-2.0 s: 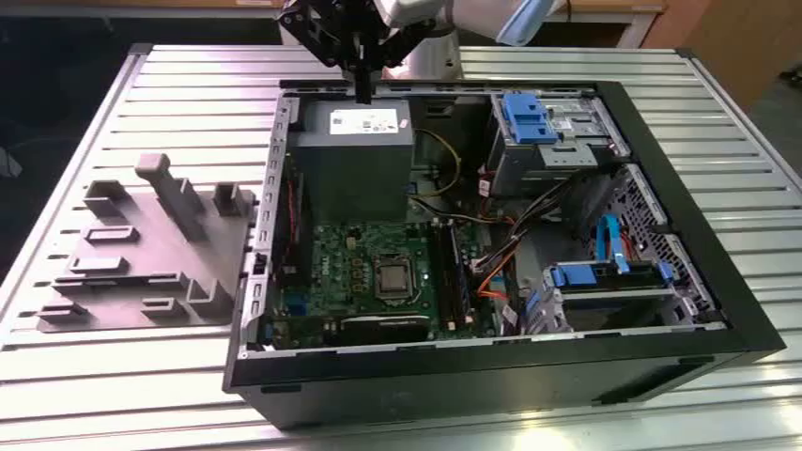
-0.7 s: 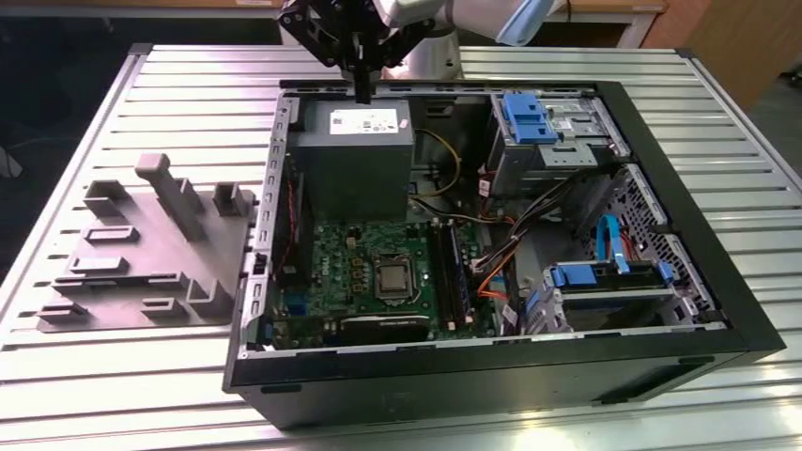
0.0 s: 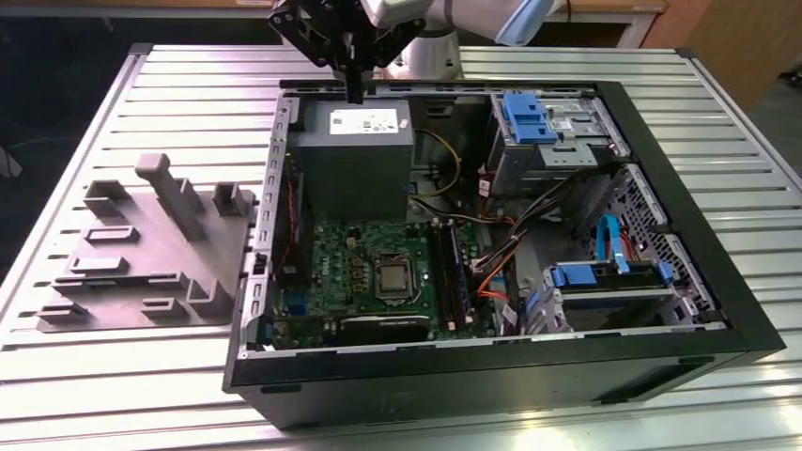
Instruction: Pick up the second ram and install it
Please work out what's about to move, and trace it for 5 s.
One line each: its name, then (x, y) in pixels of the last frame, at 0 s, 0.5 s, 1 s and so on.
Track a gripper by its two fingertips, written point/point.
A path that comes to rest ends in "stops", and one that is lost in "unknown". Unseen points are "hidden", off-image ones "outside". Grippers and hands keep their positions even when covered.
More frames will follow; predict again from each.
gripper: (358, 101)/(357, 101) (347, 101)/(346, 101) (336, 101)/(335, 101) (321, 102)/(321, 102) (305, 102)/(305, 102) (290, 103)/(290, 103) (278, 103)/(278, 103) (268, 105)/(267, 105) (260, 109)/(260, 109) (250, 114)/(250, 114) (236, 119)/(235, 119)

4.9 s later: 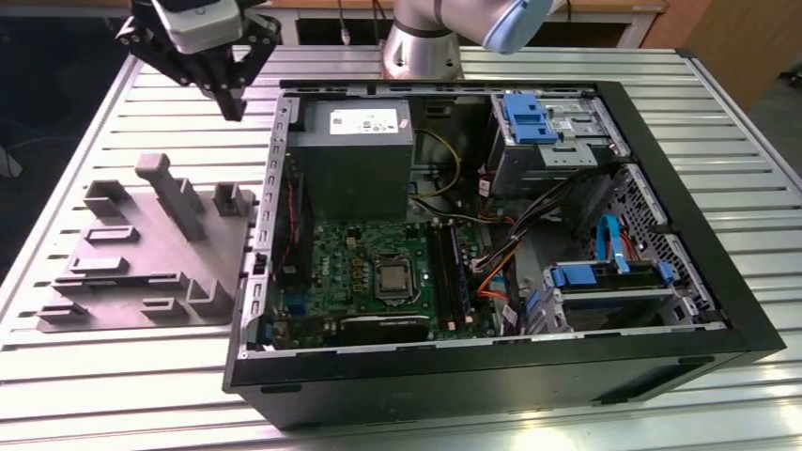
gripper: (238, 118)/(238, 118) (228, 124)/(227, 124) (220, 132)/(220, 132) (214, 140)/(213, 140) (207, 148)/(207, 148) (199, 155)/(199, 155) (189, 161)/(189, 161) (180, 167)/(180, 167) (172, 173)/(172, 173) (162, 177)/(162, 177) (153, 181)/(152, 181)

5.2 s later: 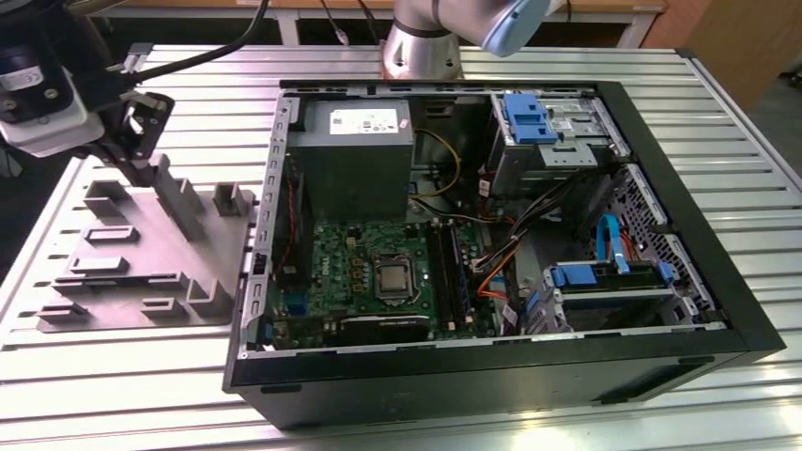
gripper: (149, 183)/(148, 183) (139, 186)/(139, 186) (132, 189)/(132, 189) (128, 192)/(128, 192) (121, 196)/(121, 196) (115, 200)/(115, 200) (113, 204)/(113, 204) (110, 209)/(110, 209) (106, 213)/(106, 213) (103, 217)/(102, 217) (100, 221)/(100, 221)

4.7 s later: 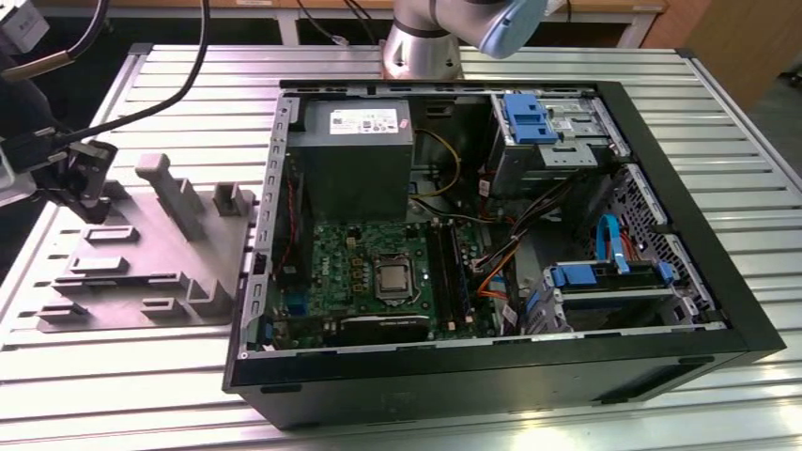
gripper: (102, 218)/(101, 218) (100, 222)/(99, 222) (98, 226)/(98, 226) (97, 229)/(97, 229) (96, 233)/(95, 233) stops

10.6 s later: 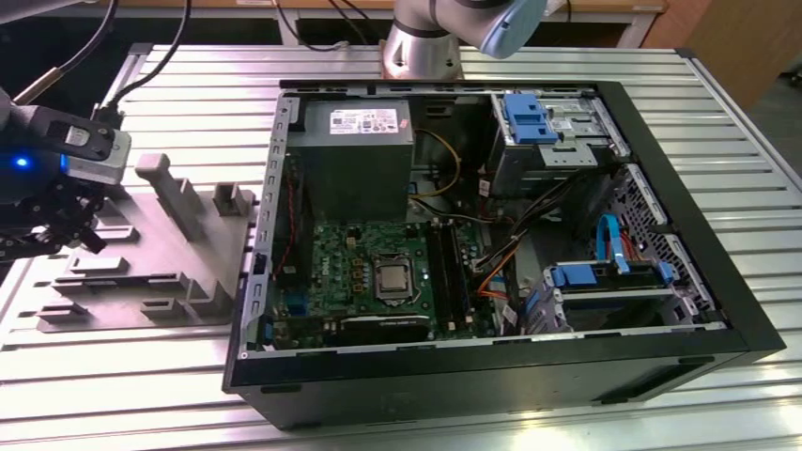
gripper: (97, 248)/(97, 248) (97, 249)/(97, 249) (97, 251)/(97, 251) (97, 252)/(97, 252) (97, 255)/(97, 255) (99, 258)/(99, 258) (101, 259)/(101, 259) (102, 261)/(102, 261) (103, 265)/(103, 265) stops

